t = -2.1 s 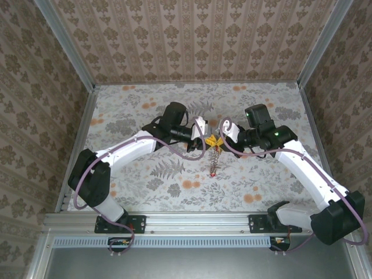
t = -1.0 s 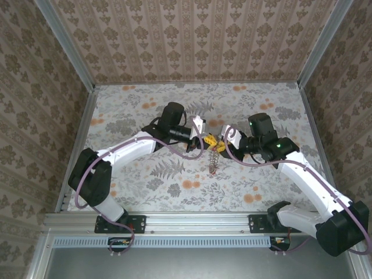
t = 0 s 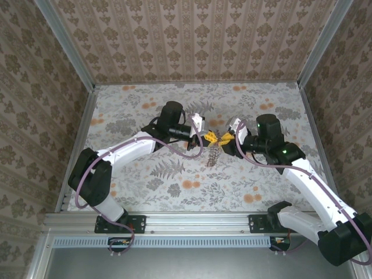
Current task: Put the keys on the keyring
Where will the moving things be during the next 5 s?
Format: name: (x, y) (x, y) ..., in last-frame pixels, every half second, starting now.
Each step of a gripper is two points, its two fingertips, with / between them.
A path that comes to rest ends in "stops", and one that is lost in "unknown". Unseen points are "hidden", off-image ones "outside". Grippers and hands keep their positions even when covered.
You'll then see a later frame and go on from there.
metal disc with keyrings: (215, 148) (214, 149) (214, 151) (214, 151) (214, 150) (213, 152) (203, 152) (192, 151) (185, 152) (192, 159) (199, 165)
key with red tag: (210, 163) (207, 167) (213, 167) (205, 161) (203, 161) (206, 166) (198, 166) (190, 166) (184, 166) (183, 168) (183, 170)
key with red tag: (219, 144) (220, 143) (219, 145) (219, 145) (219, 145) (219, 148) (208, 147) (198, 146) (189, 146) hidden hidden
key with yellow tag: (219, 146) (219, 145) (219, 146) (219, 147) (218, 147) (218, 151) hidden hidden hidden hidden (224, 172)
robot's left gripper: (216, 141)/(216, 141) (216, 141)/(216, 141) (215, 142)/(215, 142) (215, 141)/(215, 141) (216, 140)/(216, 140) (214, 144)/(214, 144) (212, 144)/(212, 144) (198, 139)/(198, 139) (183, 144)/(183, 144) (200, 153)/(200, 153) (214, 160)/(214, 160)
robot's right gripper: (219, 143)/(222, 139) (220, 139)/(220, 139) (219, 142)/(219, 141) (218, 141)/(218, 141) (218, 139)/(219, 139) (220, 138)/(221, 138) (234, 137)/(238, 137) (237, 137)/(243, 137) (234, 136)/(241, 137) (235, 136)/(243, 138) (241, 139)/(249, 141)

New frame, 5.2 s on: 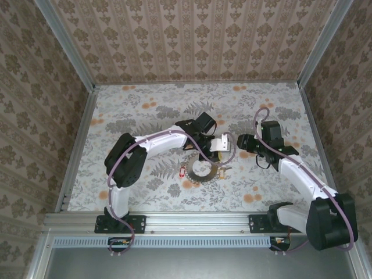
metal disc with keyrings: (202, 168) (202, 168) (202, 167) (202, 167) (202, 167) (203, 167) (210, 152) (211, 138) (210, 125) (209, 119) (208, 116)
key with red tag: (183, 171) (183, 171) (183, 171) (183, 171) (183, 171) (183, 170) (202, 151) (203, 140) (198, 132) (195, 126) (195, 119)
key with red tag: hidden (216, 157) (217, 158) (217, 160) (217, 161) (212, 163) (218, 151) (220, 139) (219, 127) (218, 122) (220, 125)
key with yellow tag: (224, 172) (224, 173) (224, 173) (224, 173) (224, 173) (224, 173) (224, 163) (222, 152) (220, 142) (220, 136) (220, 135)
robot's left gripper: (220, 159)/(220, 160) (206, 137)/(208, 141) (168, 129)/(184, 133) (181, 153)/(192, 153) (188, 162)/(195, 161) (191, 161)/(196, 160) (179, 148)/(194, 147) (176, 132)/(187, 127) (193, 124)/(199, 119) (199, 118)/(201, 115) (198, 115)/(198, 114)
robot's right gripper: (239, 140)/(248, 142) (225, 147)/(232, 148) (216, 156)/(224, 157) (215, 158)/(223, 158) (214, 161)/(220, 161) (211, 163)/(214, 163) (218, 151)/(219, 152) (220, 126)/(221, 127) (221, 120)/(221, 121) stops

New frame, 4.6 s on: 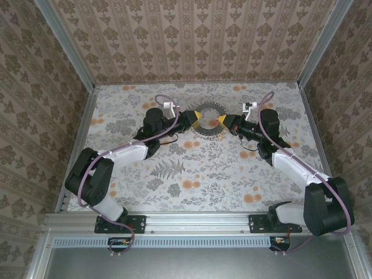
metal disc with keyrings: (209, 119) (208, 115) (206, 112) (206, 114) (205, 115) (205, 115) (205, 114) stops
key with red tag: (195, 125) (195, 118) (196, 113) hidden hidden hidden hidden hidden hidden hidden hidden
key with red tag: (217, 122) (221, 125) (224, 128) (221, 131) (220, 131) (220, 131) (220, 131) hidden hidden hidden hidden
robot's left gripper: (199, 117)/(200, 115) (197, 114)/(197, 113) (197, 106)/(198, 106) stops
robot's right gripper: (219, 119)/(220, 120) (221, 119)/(223, 121) (238, 121)/(244, 121) (229, 139)/(232, 136) (216, 143)/(219, 138) (213, 142)/(216, 137) (212, 137)/(215, 133) (213, 135)/(216, 131) (212, 134)/(216, 130) (212, 132)/(216, 128) (213, 131)/(215, 128)

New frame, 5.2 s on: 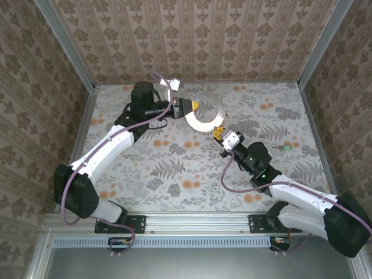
metal disc with keyrings: (205, 111) (203, 112) (203, 112) (202, 110) (203, 112) (203, 111) (202, 111) (203, 113) (205, 119) (206, 136) (212, 149)
key with red tag: hidden hidden hidden hidden hidden hidden hidden hidden (188, 129) (191, 141) (204, 149)
key with yellow tag: (217, 130) (218, 130) (219, 128) (217, 126) (217, 128) (218, 127) (219, 125) (219, 126) (222, 126) hidden (217, 152)
robot's left gripper: (196, 105)/(197, 105) (194, 105)/(194, 105) (193, 107)/(193, 107) (192, 106)/(193, 105) (194, 108)/(195, 108) (193, 107)/(194, 106) (193, 109)/(195, 109) (193, 111)/(195, 111) (192, 119)/(196, 117) (191, 138)/(198, 135) (185, 144)/(194, 140)
robot's right gripper: (214, 130)/(215, 129) (215, 129)/(216, 128) (216, 128)/(217, 127) (215, 126)/(216, 126) (217, 129)/(217, 129) (216, 128)/(216, 127) (217, 125)/(217, 125) (218, 125)/(218, 125) (219, 126)/(219, 126) (219, 134)/(220, 134) (222, 140)/(222, 139)

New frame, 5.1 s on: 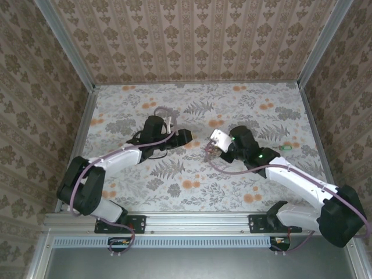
metal disc with keyrings: (214, 151) (212, 155) (210, 156) stops
key with red tag: (208, 150) (198, 158) (201, 167) (199, 172) stops
robot's left gripper: (182, 140)/(192, 137) (172, 131)/(182, 129) (180, 129)/(187, 133) (198, 139)/(200, 146) (206, 149)/(206, 156) (207, 151)/(207, 156) (208, 152)/(208, 156) (209, 154)/(209, 154) (209, 154)/(209, 154) (209, 152)/(209, 152) (209, 150)/(209, 152)
robot's right gripper: (219, 144)/(219, 143) (210, 151)/(210, 151) (211, 153)/(211, 153) (213, 155)/(213, 155) (212, 156)/(212, 156) (210, 154)/(211, 153) (210, 154)/(210, 154) (210, 155)/(210, 154) (211, 153)/(212, 151) stops

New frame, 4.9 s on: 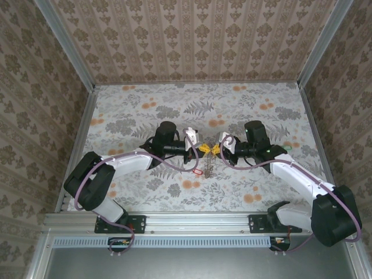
key with red tag: (213, 156) (213, 155) (213, 155) (213, 155) (213, 155) (213, 153) (212, 149) stops
robot's right gripper: (213, 151)/(213, 151) (214, 152)/(214, 152) (214, 152)/(214, 152) (214, 152)/(214, 152) (213, 152)/(213, 152) (213, 153)/(214, 152) (219, 148)/(221, 143) (218, 144)/(219, 139) (213, 146)/(214, 141) (212, 144)/(212, 142) (212, 144)/(212, 144)

